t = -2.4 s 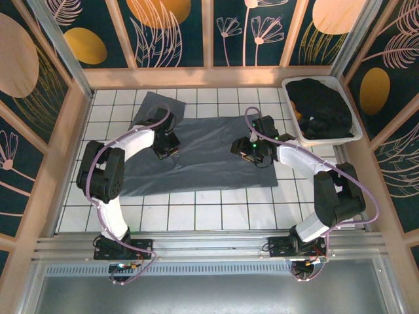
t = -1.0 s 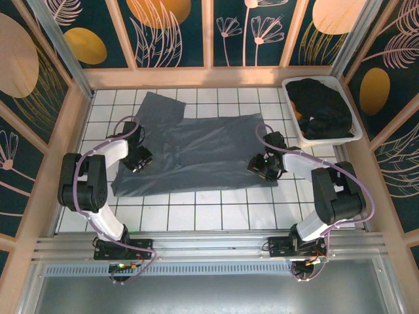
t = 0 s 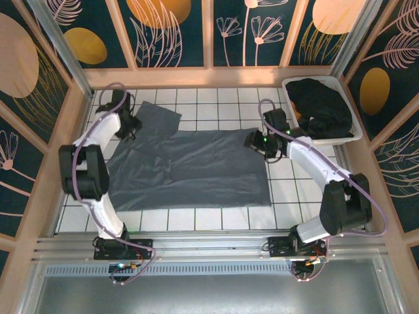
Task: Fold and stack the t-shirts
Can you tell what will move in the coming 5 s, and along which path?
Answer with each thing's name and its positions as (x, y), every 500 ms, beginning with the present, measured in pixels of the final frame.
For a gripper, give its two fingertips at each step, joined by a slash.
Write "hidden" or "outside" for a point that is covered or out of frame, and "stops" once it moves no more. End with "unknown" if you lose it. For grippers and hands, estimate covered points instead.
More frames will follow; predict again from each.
dark grey t-shirt: (185, 166) (185, 166) (185, 166) (185, 166) (185, 166) (185, 166) (185, 166) (185, 166) (185, 166) (184, 169) (185, 179)
robot's left gripper: (128, 137)/(135, 130) (135, 108)/(141, 102) (133, 104)/(139, 99) (141, 105)/(146, 101) (144, 107)/(144, 106) (146, 101)/(147, 101) (148, 98)/(148, 98) (149, 98)/(149, 98) (145, 100)/(145, 99) (122, 130)/(122, 130) (106, 163)/(106, 162)
robot's right gripper: (248, 145)/(258, 150) (241, 123)/(251, 128) (240, 125)/(250, 130) (237, 127)/(247, 132) (238, 126)/(247, 131) (254, 123)/(262, 129) (254, 123)/(261, 127) (255, 128)/(259, 130) (256, 128)/(257, 128) (259, 140)/(259, 140) (263, 156)/(263, 156)

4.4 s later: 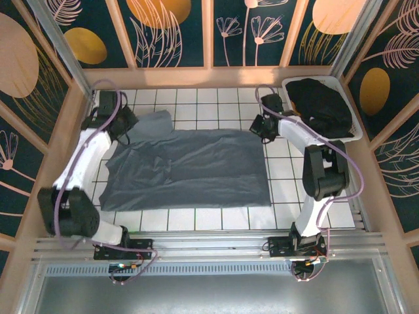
dark grey t-shirt: (184, 167) (185, 179) (185, 181) (185, 182) (186, 183) (186, 183) (186, 184) (189, 168) (193, 152) (195, 143) (196, 143)
robot's left gripper: (128, 121)/(129, 121) (110, 162)/(110, 162) (98, 170)/(99, 170) (105, 193)/(105, 192) (107, 193)/(108, 192) (106, 191)/(111, 182) (131, 157)/(134, 154) (132, 155)/(133, 153) (133, 123)/(138, 117) (156, 129)/(162, 125) (158, 137)/(164, 134)
robot's right gripper: (257, 131)/(258, 131) (263, 157)/(263, 157) (263, 154)/(263, 154) (265, 171)/(265, 171) (266, 169)/(267, 170) (269, 169)/(273, 171) (255, 165)/(257, 166) (257, 152)/(260, 154) (253, 109)/(261, 114) (226, 122)/(235, 126) (226, 127)/(234, 132)

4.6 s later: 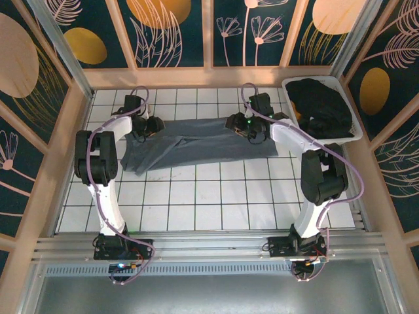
robot's left gripper: (156, 131)/(162, 128) (158, 138)/(164, 135) (161, 137)/(165, 135) (157, 141)/(166, 137) (163, 141)/(166, 139) (172, 145)/(172, 145) (180, 160)/(184, 157) (152, 152)/(157, 148) (133, 156)/(138, 151) (133, 154)/(138, 150) (131, 149)/(136, 145)
robot's right gripper: (227, 126)/(236, 130) (225, 127)/(234, 131) (226, 129)/(234, 134) (226, 132)/(234, 136) (226, 133)/(234, 137) (226, 133)/(234, 137) (226, 133)/(234, 137) (229, 140)/(236, 144) (227, 141)/(235, 145) (226, 140)/(234, 144) (225, 138)/(233, 142)

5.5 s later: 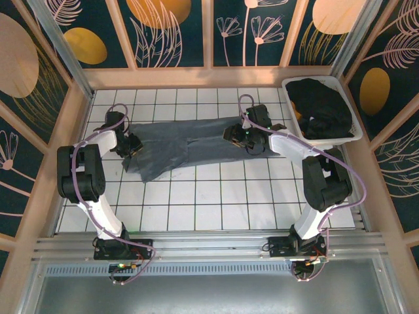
dark grey t-shirt: (196, 144) (196, 144) (196, 144) (196, 144) (196, 143) (196, 143) (196, 143) (196, 143) (205, 144) (210, 148) (215, 153)
robot's left gripper: (135, 152)/(140, 148) (136, 153)/(139, 150) (141, 152)/(144, 150) (139, 151)/(139, 151) (135, 135)/(135, 134) (133, 130)/(134, 130) (125, 135)/(135, 130) (152, 136)/(155, 133) (163, 122)/(165, 119) (216, 106)/(218, 103) (211, 99)/(217, 91)
robot's right gripper: (225, 137)/(232, 141) (225, 137)/(232, 141) (225, 138)/(232, 142) (225, 138)/(232, 142) (224, 137)/(232, 141) (225, 137)/(232, 141) (233, 135)/(240, 139) (257, 124)/(260, 125) (260, 149)/(263, 151) (226, 192)/(230, 195) (226, 176)/(235, 181)

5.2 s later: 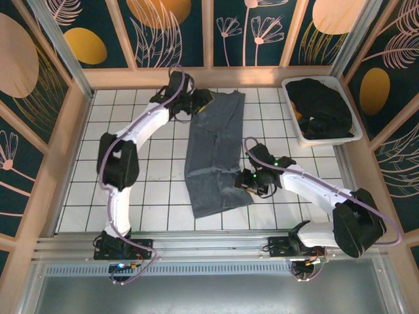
dark grey t-shirt: (217, 155) (216, 155) (216, 156) (215, 156) (215, 156) (215, 156) (215, 141) (215, 133) stops
robot's left gripper: (205, 106)/(211, 100) (183, 191)/(191, 189) (184, 215)/(194, 213) (187, 215)/(187, 215) (187, 215)/(187, 215) (189, 212)/(189, 212) (191, 168)/(192, 168) (193, 134)/(193, 134) (183, 137)/(193, 131) (182, 166)/(189, 158) (192, 162)/(192, 161)
robot's right gripper: (238, 186)/(248, 190) (244, 198)/(251, 200) (240, 209)/(240, 209) (236, 211)/(245, 213) (240, 217)/(240, 217) (233, 212)/(234, 212) (236, 174)/(236, 174) (237, 135)/(238, 135) (237, 125)/(248, 132) (234, 163)/(245, 171) (235, 163)/(237, 164)

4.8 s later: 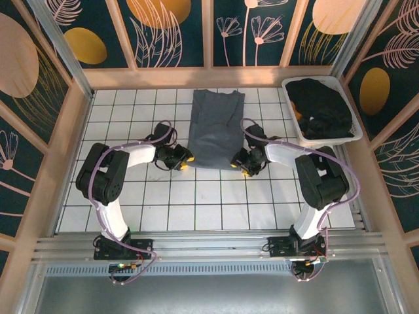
dark grey t-shirt: (215, 130) (215, 130) (218, 152) (220, 142) (221, 132) (221, 132) (219, 126) (217, 121) (190, 117) (158, 114) (132, 111)
robot's left gripper: (188, 164)/(192, 159) (191, 162)/(191, 162) (188, 181)/(188, 181) (194, 131)/(194, 130) (199, 108)/(205, 102) (203, 145)/(210, 135) (219, 157)/(223, 146) (221, 140)/(221, 140) (151, 121)/(151, 121) (127, 129)/(129, 124) (116, 108)/(125, 88)
robot's right gripper: (234, 165)/(242, 171) (236, 163)/(236, 163) (237, 187)/(237, 187) (243, 140)/(243, 140) (245, 114)/(252, 120) (251, 122)/(260, 130) (250, 137)/(259, 146) (251, 137)/(259, 146) (248, 136)/(256, 144) (237, 130)/(245, 137) (249, 99)/(261, 111)

